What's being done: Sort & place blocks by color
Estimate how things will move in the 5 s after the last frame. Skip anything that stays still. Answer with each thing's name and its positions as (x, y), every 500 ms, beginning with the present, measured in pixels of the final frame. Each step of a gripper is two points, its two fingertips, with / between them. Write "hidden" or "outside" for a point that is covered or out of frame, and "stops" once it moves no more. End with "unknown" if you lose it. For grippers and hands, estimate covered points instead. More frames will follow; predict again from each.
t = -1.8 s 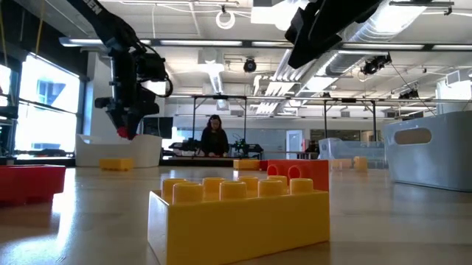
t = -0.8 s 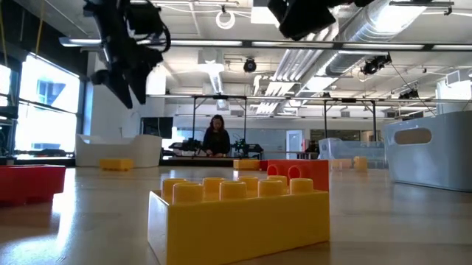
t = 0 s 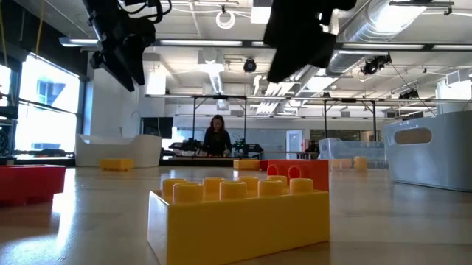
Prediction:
orange block: (298, 183) (298, 183) (298, 183) (307, 184) (321, 170) (347, 106) (382, 84) (417, 84) hidden hidden hidden
robot's left gripper: (133, 91)/(142, 86) (134, 91)/(142, 86) (134, 91)/(142, 86) (134, 91)/(142, 86) (134, 91)/(142, 87) (134, 90)/(142, 87) (134, 88)/(142, 83) (129, 80)/(135, 72) (108, 89)/(113, 79) (80, 99)/(83, 82) (37, 99)/(40, 70)
robot's right gripper: (271, 45)/(274, 77) (282, 118)/(294, 133) (285, 132)/(298, 146) (289, 185)/(301, 189) (318, 182)/(320, 181) (336, 100)/(338, 99) (378, 95)/(381, 92) (408, 91)/(411, 88) (454, 118)/(458, 114) (443, 124)/(445, 117) (427, 120)/(429, 112)

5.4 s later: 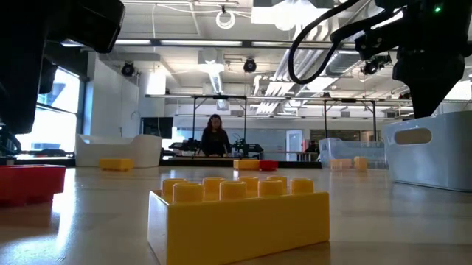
red block: (28, 185) (27, 180) (25, 178) (58, 155) (107, 117) (129, 95) (131, 104) (131, 118) (132, 133) hidden hidden
robot's left gripper: (29, 136)/(31, 111) (24, 172)/(25, 157) (9, 208)/(2, 206) (62, 186)/(59, 185) (120, 124)/(120, 122) (134, 97)/(136, 97) (124, 108)/(127, 109) (124, 118)/(128, 118) (132, 135)/(138, 135) (131, 132)/(139, 132) (155, 112)/(163, 111)
robot's right gripper: (420, 120)/(423, 112) (420, 121)/(424, 112) (420, 121)/(423, 112) (424, 111)/(427, 103) (376, 87)/(376, 86) (336, 65)/(332, 73) (308, 68)/(307, 74) (275, 86)/(277, 87) (246, 92)/(248, 91) (235, 86)/(238, 86) (236, 87)/(239, 87)

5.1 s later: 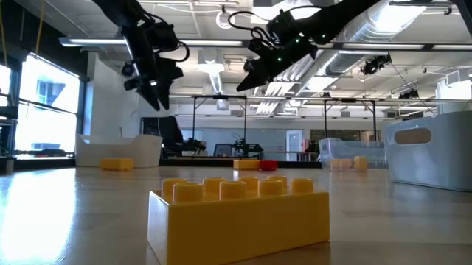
yellow block: (246, 165) (246, 165) (246, 165) (246, 165) (247, 164) (249, 163) (251, 159) (260, 132) (302, 115) (337, 127) (355, 141)
robot's left gripper: (159, 110)/(167, 109) (177, 103)/(183, 102) (182, 98)/(189, 98) (183, 100)/(190, 98) (185, 100)/(192, 98) (186, 99)/(192, 98) (186, 99)/(192, 98) (186, 100)/(192, 99) (188, 101)/(192, 99) (175, 103)/(177, 100) (164, 99)/(163, 94)
robot's right gripper: (237, 89)/(240, 89) (237, 105)/(239, 106) (241, 126)/(241, 127) (248, 152)/(247, 150) (248, 157)/(245, 154) (250, 164)/(248, 161) (252, 164)/(251, 162) (257, 129)/(258, 129) (298, 109)/(299, 109) (334, 122)/(338, 122) (352, 143)/(358, 142)

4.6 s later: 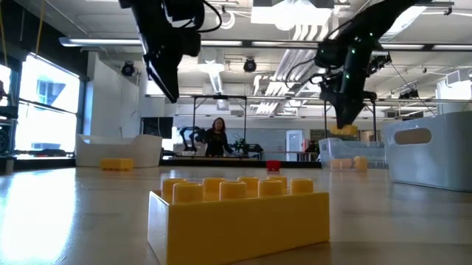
yellow block: (344, 130) (358, 144) (365, 155) (372, 163) stops
orange block: hidden hidden hidden hidden hidden hidden hidden hidden hidden (85, 104) (195, 60)
robot's left gripper: (175, 102)/(176, 99) (158, 98)/(156, 93) (118, 88)/(109, 81) (45, 66)/(25, 52) outside outside outside outside outside (103, 123)/(91, 119) (199, 82)/(193, 72)
robot's right gripper: (340, 127)/(344, 127) (354, 144)/(360, 142) (356, 145)/(367, 142) (346, 136)/(358, 135) (331, 107)/(342, 109) (327, 104)/(338, 106) (327, 104)/(338, 106) (326, 104)/(337, 106) (313, 95)/(321, 102) (307, 82)/(310, 91) (295, 48)/(289, 59)

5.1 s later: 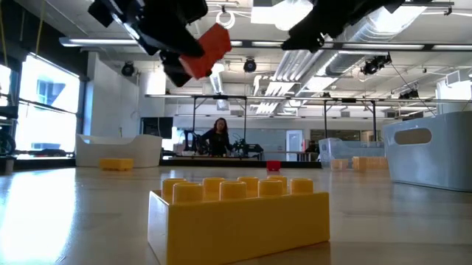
orange block: (205, 52) (224, 13) (225, 2) (232, 1) (238, 0) hidden (244, 42) (262, 72) (301, 81) (362, 90) (421, 96)
robot's left gripper: (209, 72)/(204, 62) (231, 29)/(223, 15) (234, 10)/outside (245, 5)/outside outside outside (257, 27)/(250, 6) (242, 79)/(241, 65) (208, 112)/(209, 103) (169, 129)/(168, 125) (153, 132)/(151, 131)
robot's right gripper: (290, 37)/(284, 49) (272, 5)/(259, 18) outside outside outside outside (248, 2)/(244, 7) (261, 65)/(260, 69) (296, 78)/(296, 81) (353, 81)/(354, 83) (411, 92)/(413, 93)

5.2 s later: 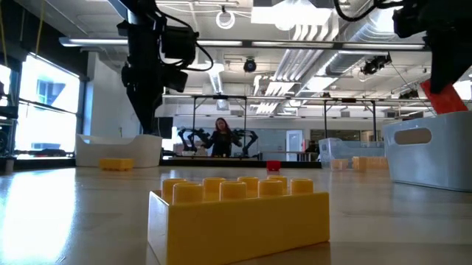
yellow block: (117, 164) (117, 164) (117, 164) (117, 164) (117, 164) (116, 164) (116, 164) (118, 164) (120, 164) (159, 147) (207, 126)
robot's left gripper: (150, 133)/(148, 131) (140, 134)/(136, 132) (127, 132)/(119, 132) (127, 132)/(115, 131) (127, 140)/(113, 140) (123, 154)/(110, 156) (122, 155)/(108, 156) (118, 160)/(104, 160) (117, 165)/(109, 166) (142, 164)/(138, 162) (187, 143)/(181, 138)
robot's right gripper: (433, 93)/(435, 95) outside outside outside outside (447, 92)/(455, 98) (448, 93)/(456, 98) (448, 93)/(456, 98) (441, 92)/(449, 97) (408, 81)/(417, 89) (356, 41)/(358, 53)

